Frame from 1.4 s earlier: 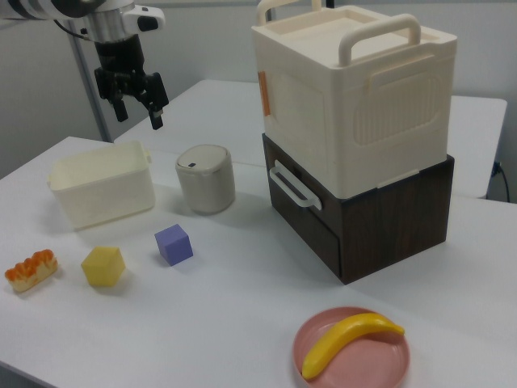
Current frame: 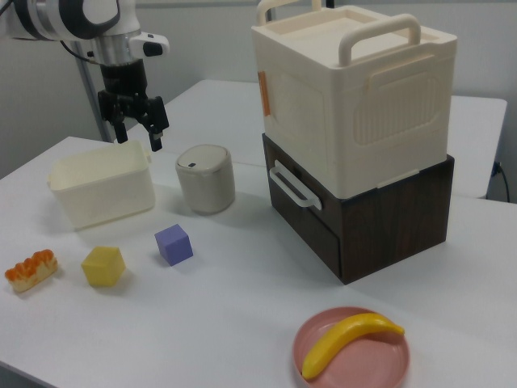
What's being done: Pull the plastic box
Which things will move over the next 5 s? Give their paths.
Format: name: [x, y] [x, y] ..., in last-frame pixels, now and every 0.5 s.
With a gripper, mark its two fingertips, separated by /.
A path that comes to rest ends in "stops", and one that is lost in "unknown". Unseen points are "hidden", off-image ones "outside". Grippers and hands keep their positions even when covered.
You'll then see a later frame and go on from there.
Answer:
cream open plastic box: [103, 183] [103, 183] [103, 183] [103, 183] [103, 183] [103, 183] [103, 184] [102, 185] [102, 186] [109, 190] [113, 195]
gripper: [157, 150]/[126, 143] [159, 153]/[126, 148] [146, 153]/[112, 148] [137, 152]/[120, 138] [112, 165]/[102, 147] [99, 181]/[92, 164] [112, 197]/[107, 183] [112, 191]/[112, 190] [115, 195]/[115, 195] [125, 199]/[124, 198] [125, 205]/[125, 204]

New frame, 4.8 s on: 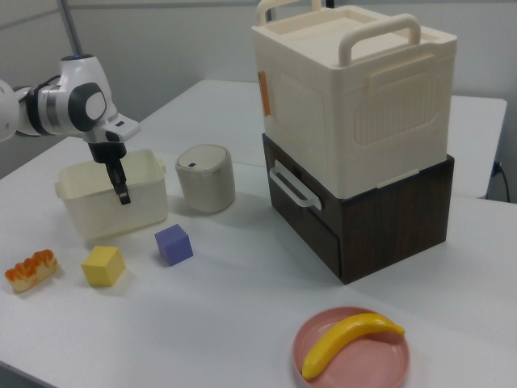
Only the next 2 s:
gripper: [126, 203]/[126, 202] [123, 205]/[123, 204] [123, 212]/[122, 208] [123, 214]/[118, 199] [118, 194]/[110, 179]

